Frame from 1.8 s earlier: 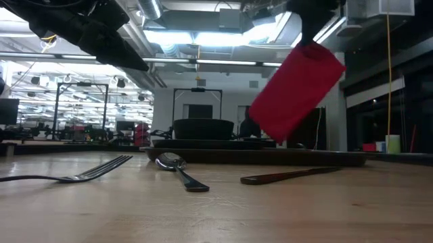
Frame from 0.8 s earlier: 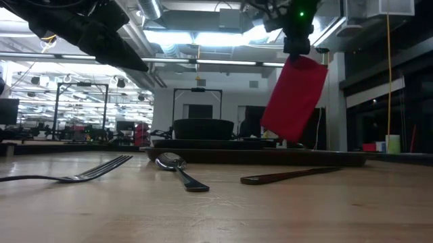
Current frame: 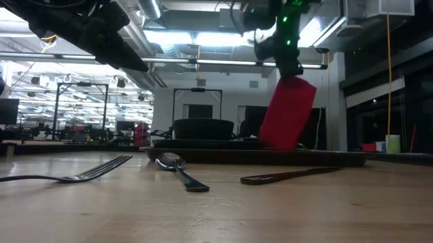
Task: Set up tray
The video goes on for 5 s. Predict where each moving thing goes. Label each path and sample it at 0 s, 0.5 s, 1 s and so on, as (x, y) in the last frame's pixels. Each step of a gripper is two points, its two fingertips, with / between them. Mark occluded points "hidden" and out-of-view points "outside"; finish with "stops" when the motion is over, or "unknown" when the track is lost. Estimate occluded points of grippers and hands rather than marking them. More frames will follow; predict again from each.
red cloth napkin: (288, 113) (286, 124) (292, 130) (296, 136) (296, 140) (297, 145) (297, 149) stops
robot's right gripper: (284, 79)/(284, 78) (279, 96)/(279, 95) (289, 112)/(288, 112) (283, 119)/(282, 118) (282, 122)/(282, 122) (296, 141)/(296, 141) (282, 142)/(283, 144) (275, 135)/(275, 137) (288, 125)/(288, 125) (309, 151)/(309, 151) (315, 162)/(315, 162)

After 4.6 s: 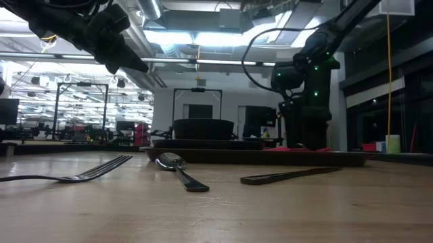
dark brown tray: (258, 157) (254, 157) (250, 157) stops
black plate: (208, 144) (204, 144) (199, 144) stops
robot's left gripper: (148, 70)/(148, 70) (148, 70)/(148, 70) (148, 70)/(148, 70) (148, 70)/(148, 70) (148, 70)/(148, 70) (148, 70)/(148, 70) (152, 56)/(152, 56) (143, 64)/(143, 64) (117, 74)/(117, 73) (133, 85)/(127, 83) (145, 103)/(125, 94)
robot's right gripper: (311, 152)/(311, 152) (314, 163)/(314, 163) (311, 158)/(311, 158) (308, 157)/(308, 157) (300, 139)/(301, 139) (294, 105)/(294, 105) (288, 86)/(288, 86) (282, 67)/(283, 67) (281, 70)/(281, 70) (276, 73)/(276, 73) (270, 81)/(271, 82)

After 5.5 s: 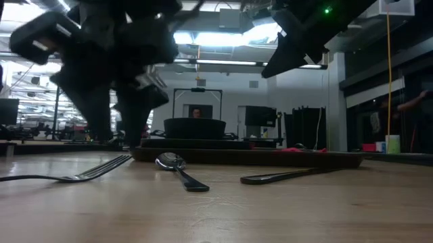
metal fork: (65, 175) (65, 175) (65, 175) (64, 176) (62, 177) (53, 172) (110, 102) (179, 57) (199, 55) (220, 53) (229, 57)
robot's left gripper: (135, 146)/(109, 139) (124, 167)/(93, 160) (124, 178)/(93, 168) (120, 177)/(92, 167) (116, 176)/(102, 172) (114, 163)/(112, 162) (153, 82)/(153, 82) (163, 12)/(163, 12) (182, 7)/(182, 7) (196, 25)/(197, 25) (202, 29)/(202, 29)
robot's right gripper: (263, 74)/(263, 75) (263, 74)/(263, 75) (262, 74)/(263, 74) (262, 74)/(263, 74) (262, 74)/(263, 74) (262, 74)/(263, 74) (263, 73)/(263, 73) (260, 69)/(260, 69) (252, 55)/(253, 55) (240, 30)/(241, 30) (236, 35)/(237, 35)

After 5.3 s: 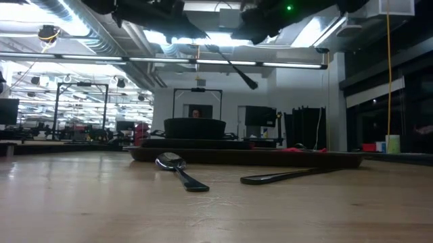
metal fork: (230, 62) (234, 61) (235, 60) (234, 58) (235, 56) (238, 53) (240, 51) (242, 49) stops
robot's left gripper: (205, 36)/(205, 36) (211, 33)/(211, 33) (209, 34)/(209, 34) (207, 37)/(207, 36) (210, 30)/(210, 30) (210, 29)/(210, 29) (212, 28)/(212, 28) (214, 25)/(214, 25) stops
robot's right gripper: (231, 35)/(231, 34) (229, 53)/(229, 52) (224, 48)/(225, 48) (224, 46)/(229, 40) (228, 48)/(234, 42) (229, 48)/(235, 42) (231, 47)/(234, 44) (234, 47)/(236, 45) stops

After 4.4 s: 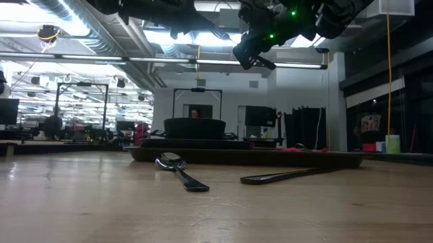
metal fork: (242, 48) (242, 48) (243, 47) (245, 49) (249, 55) (257, 68) (267, 85) (277, 102) (284, 119) (286, 130) (288, 136)
robot's left gripper: (214, 26)/(214, 26) (215, 25)/(215, 25) (211, 28)/(214, 25) (197, 11)/(198, 9) (178, 28)/(178, 27) (166, 37)/(166, 36) (165, 44)/(165, 42) stops
robot's right gripper: (235, 47)/(235, 46) (235, 47)/(235, 46) (235, 46)/(235, 46) (238, 47)/(239, 46) (238, 49)/(239, 49) (239, 60)/(240, 60) (253, 76)/(254, 76) (270, 100)/(271, 100) (279, 124)/(280, 124) (279, 131)/(280, 131) (279, 145)/(280, 146)

